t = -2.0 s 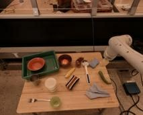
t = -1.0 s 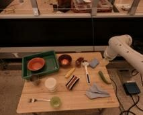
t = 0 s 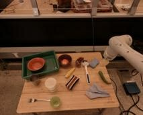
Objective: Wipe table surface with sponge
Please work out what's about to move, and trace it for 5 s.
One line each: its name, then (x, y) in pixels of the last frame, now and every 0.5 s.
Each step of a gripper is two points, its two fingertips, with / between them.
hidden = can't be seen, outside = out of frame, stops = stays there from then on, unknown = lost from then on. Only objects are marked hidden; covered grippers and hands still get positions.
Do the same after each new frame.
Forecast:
robot's right gripper: (101, 66)/(104, 56) (103, 66)/(99, 56) (105, 64)/(97, 55) (105, 63)/(96, 55) (102, 60)/(93, 53) (102, 61)/(93, 55) (101, 61)/(92, 55) (99, 62)/(91, 56) (99, 64)/(91, 59) (99, 65)/(90, 60) (98, 66)/(89, 61)

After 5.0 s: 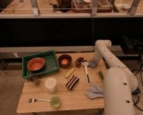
blue sponge: (94, 63) (93, 63) (93, 64) (91, 67) (95, 68) (98, 66) (94, 62) (91, 63) (93, 67) (97, 69) (97, 64)
white dish brush: (87, 71) (87, 71) (86, 71) (86, 71) (86, 71) (86, 71) (86, 71) (85, 73) (86, 76) (86, 78) (86, 78)
robot's right gripper: (98, 66)/(89, 61) (95, 65)/(92, 63) (93, 63)/(92, 63) (89, 65)/(88, 65) (94, 67)/(93, 67) (97, 65)/(96, 64) (93, 61)/(92, 60) (89, 62)/(88, 61) (90, 67)/(89, 66) (96, 68)/(95, 67) (96, 63)/(95, 63)

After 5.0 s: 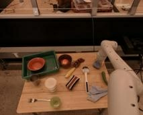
blue sponge: (97, 64) (93, 64) (89, 65) (95, 67) (98, 66) (94, 61) (88, 64) (93, 67) (97, 67) (94, 63) (90, 63)
white dish brush: (86, 78) (86, 78) (86, 79) (87, 81) stops
robot's right gripper: (96, 63)/(95, 63) (90, 61)/(89, 61) (87, 64)/(86, 63) (94, 67)/(93, 67) (97, 64)/(96, 63) (92, 60)/(91, 60) (87, 62)/(86, 62) (91, 66)/(90, 66) (96, 65)/(95, 65) (92, 62)/(91, 61) (88, 62)/(87, 61)

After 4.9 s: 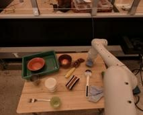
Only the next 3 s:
blue sponge: (90, 63) (93, 65) (96, 67) (95, 66) (90, 63) (88, 66) (92, 67)
robot's right gripper: (88, 62)/(87, 61) (87, 66)/(86, 66) (93, 68)/(92, 67) (95, 63)/(94, 63) (87, 61)/(86, 61) (85, 65)/(84, 65) (93, 66)/(92, 65)

